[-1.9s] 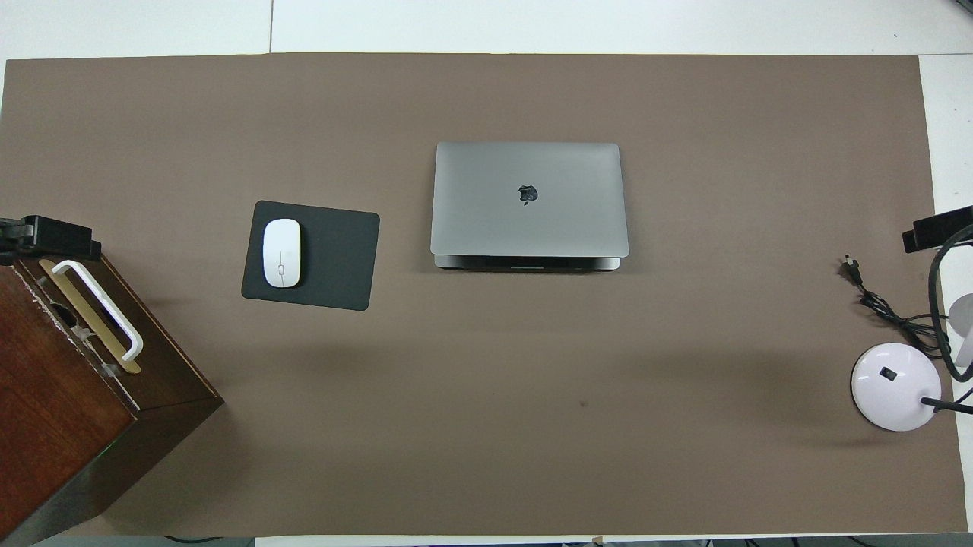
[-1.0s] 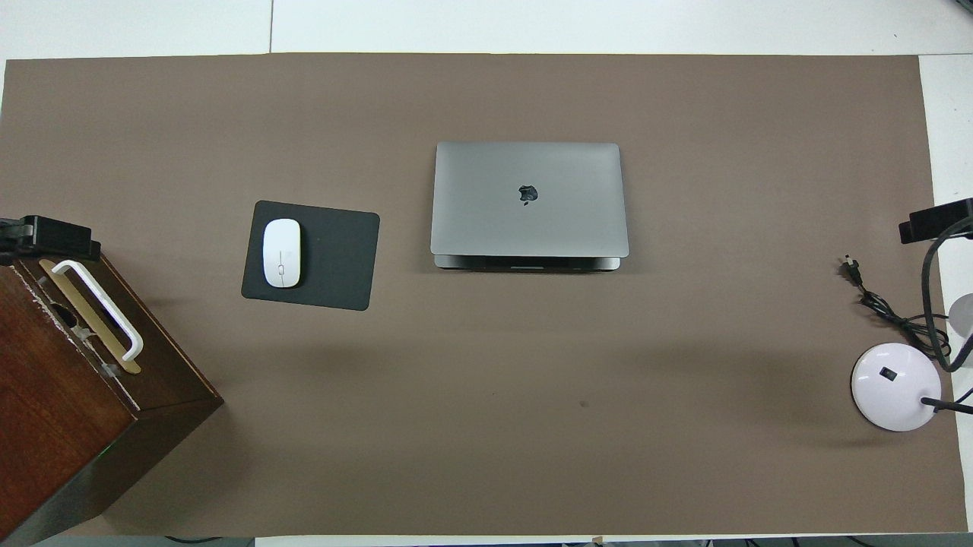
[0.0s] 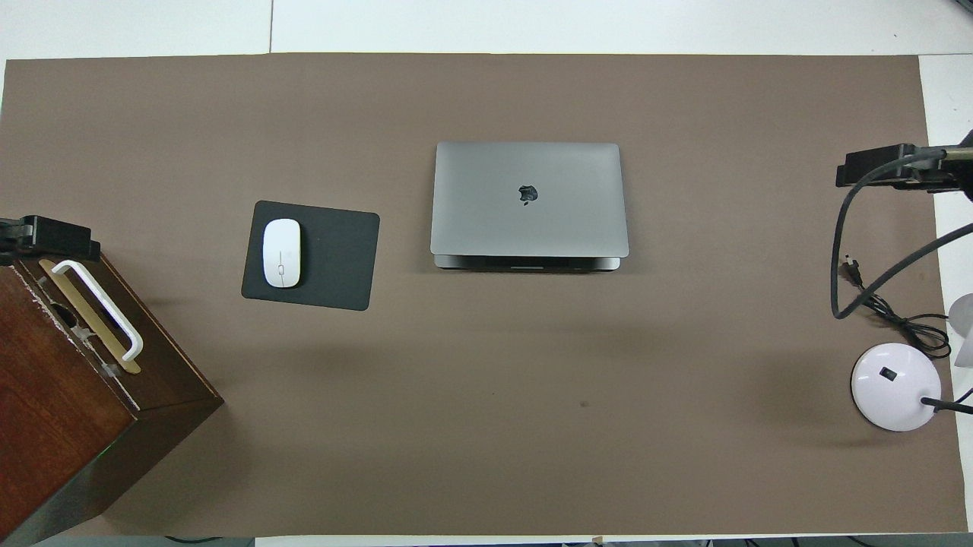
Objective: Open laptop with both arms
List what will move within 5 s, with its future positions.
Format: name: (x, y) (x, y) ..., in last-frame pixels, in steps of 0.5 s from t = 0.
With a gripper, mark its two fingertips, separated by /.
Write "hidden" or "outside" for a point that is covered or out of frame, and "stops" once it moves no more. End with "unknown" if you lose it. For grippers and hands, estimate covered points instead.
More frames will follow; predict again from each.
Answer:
robot's left gripper: (89, 251)/(7, 255) (93, 251)/(10, 254) (92, 251)/(9, 254) (99, 251)/(16, 254) (88, 241)/(63, 243) (80, 204)/(79, 204) (184, 200)/(183, 200) (307, 252)/(306, 252) (374, 279)/(373, 279) (417, 290)/(417, 290) (437, 298)/(437, 298)
robot's right gripper: (930, 180)/(843, 175) (924, 181)/(839, 175) (897, 187)/(816, 170) (748, 173)/(694, 114) (617, 144)/(593, 59) (571, 144)/(557, 66) (554, 179)/(541, 112) (513, 239)/(503, 181) (527, 271)/(518, 217) (534, 274)/(527, 220) (537, 268)/(532, 217)

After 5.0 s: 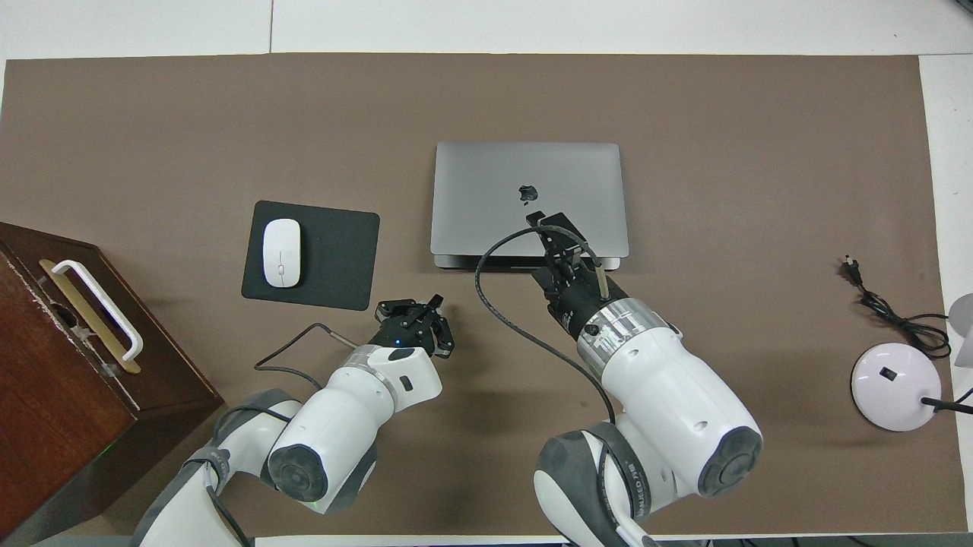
robot's left gripper: (438, 298)/(437, 297) (448, 282)/(448, 282) (450, 271)/(450, 270) (445, 260)/(445, 260) (441, 249)/(441, 249) stops
robot's right gripper: (537, 267)/(532, 217) (539, 267)/(534, 217) (539, 271)/(534, 223) (540, 273)/(535, 225) (541, 258)/(537, 210) (544, 247)/(540, 199) (529, 256)/(524, 210) (516, 268)/(511, 222) (531, 255)/(528, 209) (527, 242)/(523, 195) (517, 226)/(511, 174)

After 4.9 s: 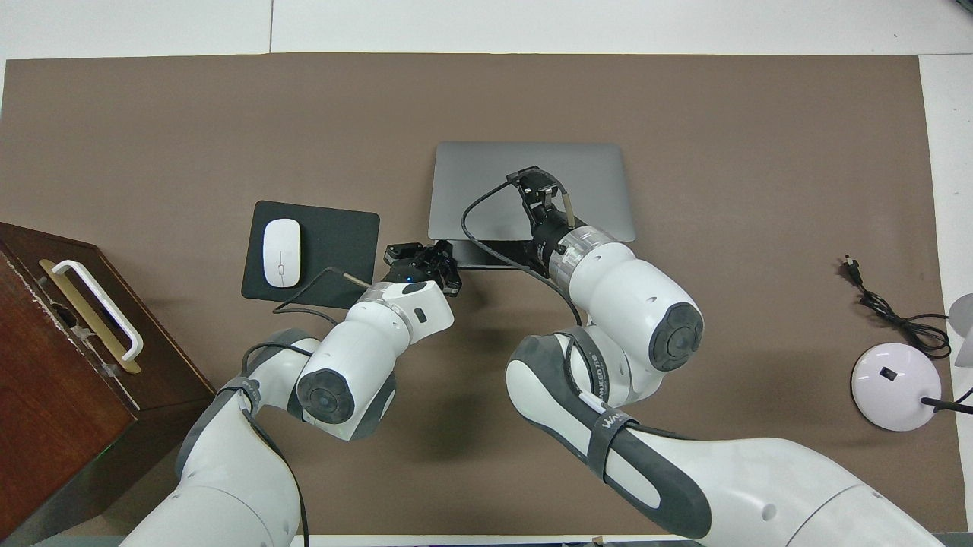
silver laptop: (529, 207) (529, 205) (529, 205) (529, 205) (530, 190) (531, 182) stops
robot's left gripper: (443, 242)/(442, 241) (443, 242)/(442, 241) (443, 242)/(442, 241) (443, 242)/(442, 241) (443, 242)/(442, 241) (443, 242)/(442, 241) (443, 242)/(442, 241) (443, 241)/(442, 241) (438, 232)/(437, 231) (417, 213)/(417, 213) (362, 200)/(342, 196)
robot's right gripper: (518, 228)/(512, 177) (518, 203)/(511, 148) (526, 172)/(519, 112) (525, 147)/(518, 84) (531, 119)/(524, 53) (537, 100)/(531, 32) (536, 96)/(530, 28) (534, 105)/(523, 33) (634, 124)/(601, 48) (844, 158)/(762, 136) outside/(927, 186)

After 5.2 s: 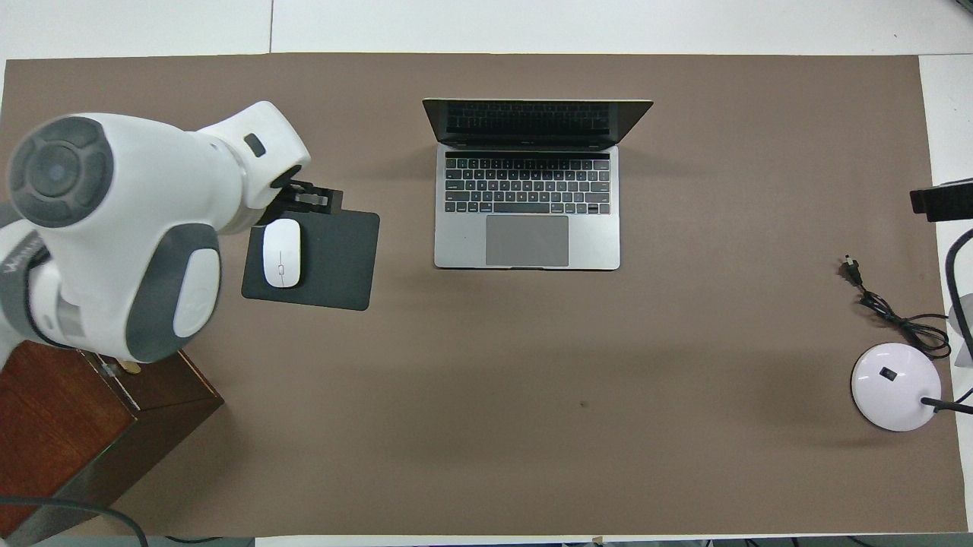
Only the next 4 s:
robot's left gripper: (329, 197)/(284, 190) (184, 192)/(108, 196) (109, 212)/(31, 225) (86, 228)/(6, 242) (74, 226)/outside (77, 231)/outside (74, 232)/outside (72, 244)/outside (71, 246)/outside
robot's right gripper: outside/(922, 199) outside/(889, 209) outside/(895, 207) outside/(902, 208) outside/(901, 204) outside/(890, 198) stops

